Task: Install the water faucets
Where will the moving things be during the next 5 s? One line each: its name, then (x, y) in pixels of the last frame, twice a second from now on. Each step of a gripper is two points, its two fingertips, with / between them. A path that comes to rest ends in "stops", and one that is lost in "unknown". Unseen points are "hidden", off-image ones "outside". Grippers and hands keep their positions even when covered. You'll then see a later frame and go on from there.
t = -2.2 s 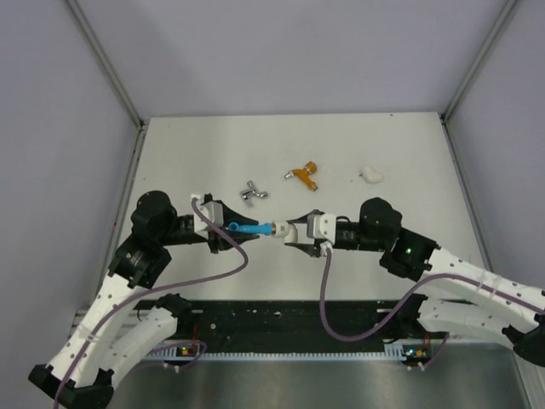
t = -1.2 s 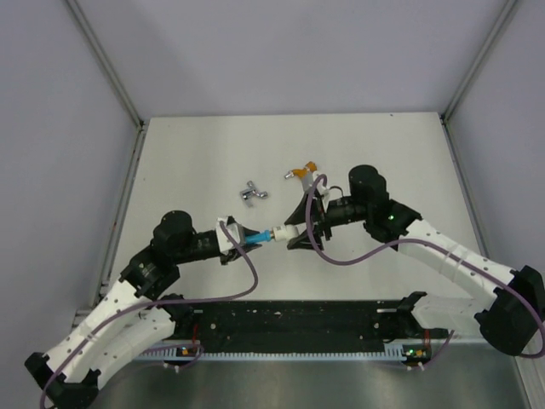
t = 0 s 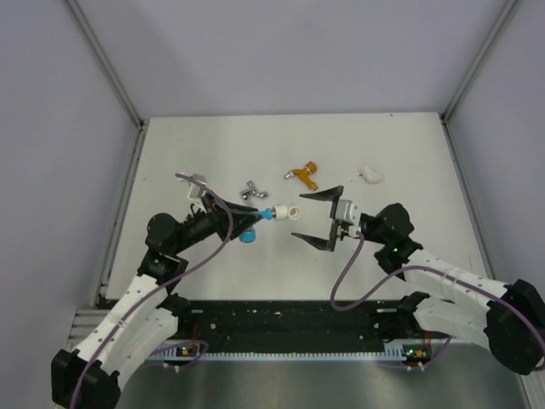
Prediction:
blue faucet: (253, 222) (254, 226) (250, 229) (254, 241) (254, 235) (255, 225) (255, 216) (255, 213) (250, 219) (248, 222) (247, 210)
white elbow pipe fitting: (287, 212) (291, 220) (286, 217) (290, 235) (291, 228) (291, 218) (292, 208) (292, 211) (286, 218) (284, 221) (280, 210)
robot's left gripper: (257, 210)/(260, 214) (261, 215)/(263, 220) (259, 219)/(261, 227) (263, 233)/(265, 243) (263, 218)/(266, 224) (262, 203)/(265, 206) (263, 203)/(265, 205) (265, 202)/(266, 205) (255, 209)/(257, 218) (253, 208)/(256, 216) (252, 196)/(255, 197)
robot's right gripper: (292, 231)/(300, 195) (287, 226)/(288, 203) (281, 219)/(279, 207) (278, 211)/(278, 196) (296, 200)/(309, 171) (300, 233)/(312, 196) (288, 228)/(300, 196) (282, 218)/(289, 198) (274, 233)/(275, 217) (283, 222)/(291, 197) (284, 233)/(298, 199)

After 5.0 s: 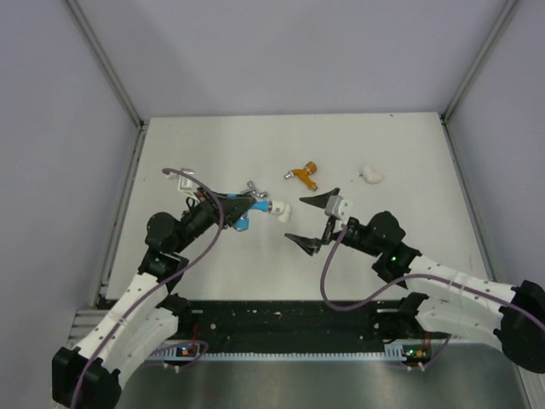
robot's left gripper: (251, 196)/(254, 198) (255, 197)/(258, 197) (257, 196)/(260, 196) (258, 196)/(260, 196) (255, 202)/(258, 209) (249, 201)/(253, 207) (254, 200)/(257, 202) (255, 207)/(258, 213) (253, 219)/(255, 228) (248, 205)/(251, 209) (244, 202)/(248, 203)
robot's right gripper: (285, 232)/(300, 199) (282, 229)/(299, 196) (277, 224)/(289, 196) (276, 218)/(283, 203) (276, 223)/(278, 209) (287, 231)/(292, 198) (281, 236)/(292, 202) (276, 227)/(279, 215) (276, 230)/(274, 216) (282, 220)/(298, 187) (272, 234)/(286, 199)

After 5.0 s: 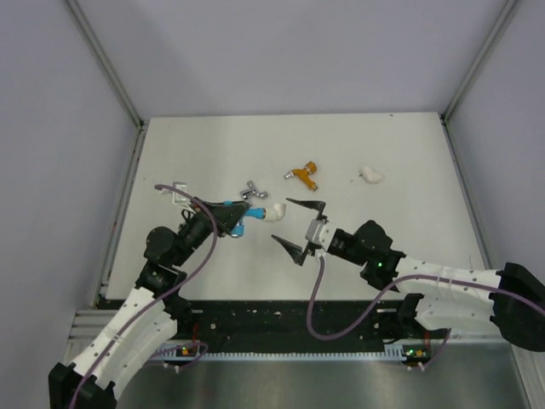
white elbow pipe fitting: (275, 213) (278, 210) (283, 209) (287, 217) (285, 221) (278, 218) (270, 212) (274, 216) (276, 219) stops
robot's left gripper: (244, 202)/(247, 203) (247, 200)/(250, 199) (252, 198)/(254, 197) (258, 201)/(259, 201) (256, 201)/(258, 204) (248, 203)/(251, 213) (236, 194)/(240, 198) (243, 198)/(246, 198) (246, 198)/(249, 198) (247, 208)/(251, 216) (245, 211)/(249, 220)
robot's right gripper: (272, 234)/(286, 199) (277, 234)/(291, 201) (281, 235)/(295, 203) (278, 232)/(287, 207) (273, 226)/(277, 214) (267, 234)/(265, 225) (282, 222)/(294, 188) (273, 234)/(287, 199) (269, 224)/(276, 205) (267, 230)/(269, 212) (275, 229)/(281, 199)

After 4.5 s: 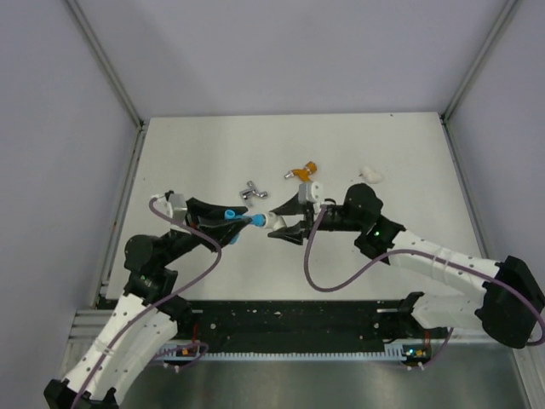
blue faucet: (242, 222) (238, 222) (238, 214) (238, 209) (240, 211) (245, 215) (243, 216) (235, 216) (242, 217) (246, 217) (247, 219)
white elbow pipe fitting: (276, 222) (273, 220) (272, 211) (272, 205) (276, 210) (281, 217) (278, 215) (268, 215) (276, 219) (280, 220) (280, 221)
robot's left gripper: (247, 209)/(251, 217) (245, 211)/(249, 219) (239, 197)/(242, 198) (238, 194)/(241, 194) (243, 196)/(246, 196) (249, 199)/(251, 201) (249, 204)/(252, 213) (237, 200)/(240, 204) (245, 200)/(247, 201) (249, 199)/(251, 203) (251, 204)/(253, 215)
robot's right gripper: (268, 231)/(269, 213) (277, 227)/(283, 196) (276, 237)/(290, 202) (271, 229)/(283, 205) (267, 223)/(281, 199) (268, 220)/(277, 201) (269, 231)/(267, 213) (285, 230)/(297, 199) (267, 227)/(278, 198) (267, 223)/(270, 211) (273, 223)/(270, 207)

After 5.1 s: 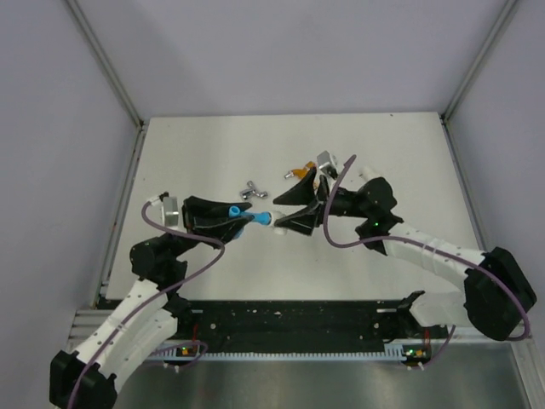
blue faucet: (247, 219) (238, 206) (239, 207) (239, 211) (239, 222) (238, 218) (240, 210) (242, 211) (243, 218) (240, 225) (236, 216)
white elbow pipe fitting: (279, 222) (270, 210) (273, 214) (275, 215) (275, 215) (272, 211) (272, 206) (275, 209) (276, 217) (274, 223) (268, 216)
robot's left gripper: (249, 203)/(252, 213) (237, 189)/(241, 191) (240, 190)/(242, 191) (243, 192)/(247, 196) (246, 209)/(249, 219) (242, 201)/(246, 208) (242, 193)/(245, 194) (244, 194)/(246, 195) (250, 207)/(252, 215) (242, 207)/(245, 214) (236, 200)/(239, 200)
robot's right gripper: (275, 221)/(274, 200) (278, 230)/(292, 194) (266, 228)/(281, 196) (269, 222)/(275, 205) (274, 227)/(271, 214) (280, 222)/(285, 193) (269, 238)/(283, 202) (266, 219)/(275, 199) (263, 230)/(263, 216) (273, 237)/(279, 202) (273, 237)/(287, 201)

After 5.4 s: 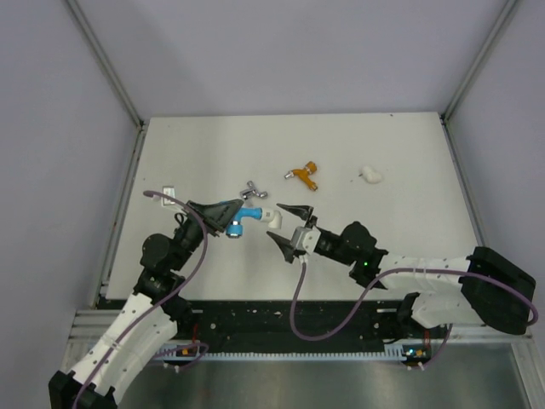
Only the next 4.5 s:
blue faucet: (239, 216) (237, 216) (241, 227) (241, 228) (241, 228) (242, 228) (242, 223) (242, 218) (243, 218) (246, 225)
white elbow pipe fitting: (272, 217) (270, 215) (276, 227) (276, 225) (276, 223) (277, 222) (275, 219) (274, 217) (278, 221) (282, 223)
robot's left gripper: (239, 200)/(241, 200) (241, 199)/(245, 203) (246, 211)/(249, 220) (245, 202)/(247, 206) (244, 202)/(247, 206) (247, 214)/(249, 224) (242, 206)/(245, 213) (243, 199)/(245, 201) (246, 199)/(247, 201) (247, 207)/(249, 214)
robot's right gripper: (267, 231)/(276, 205) (267, 221)/(270, 207) (277, 237)/(278, 203) (276, 239)/(286, 200) (269, 226)/(272, 212) (272, 230)/(267, 218) (286, 214)/(300, 180) (270, 239)/(282, 204) (266, 230)/(275, 207) (268, 232)/(269, 218)

